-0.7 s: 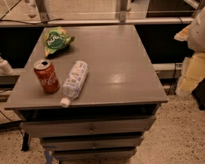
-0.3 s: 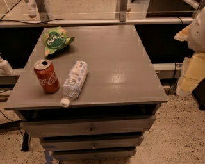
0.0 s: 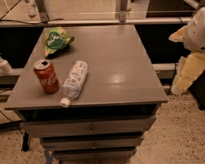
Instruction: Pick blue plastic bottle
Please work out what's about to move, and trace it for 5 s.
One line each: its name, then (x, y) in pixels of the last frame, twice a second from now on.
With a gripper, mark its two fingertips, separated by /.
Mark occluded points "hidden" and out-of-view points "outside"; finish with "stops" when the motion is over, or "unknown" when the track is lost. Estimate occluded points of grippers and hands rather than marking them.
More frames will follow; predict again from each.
robot gripper: (169, 38)/(175, 93) (143, 41)/(154, 88) (119, 40)/(133, 83) (103, 39)/(119, 80) (94, 39)/(115, 81) (83, 42)/(109, 81) (73, 49)/(105, 80) (67, 55)/(102, 81) (67, 61)/(101, 85) (70, 66)/(99, 85) (75, 70)/(95, 83)

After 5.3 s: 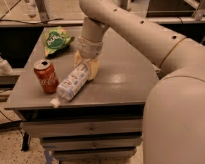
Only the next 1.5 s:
clear plastic bottle with blue label: (72, 83) (70, 81) (68, 75) (63, 60)
robot gripper: (76, 69)/(90, 79) (76, 66)/(89, 77) (75, 59)/(89, 71) (73, 45)/(87, 58)

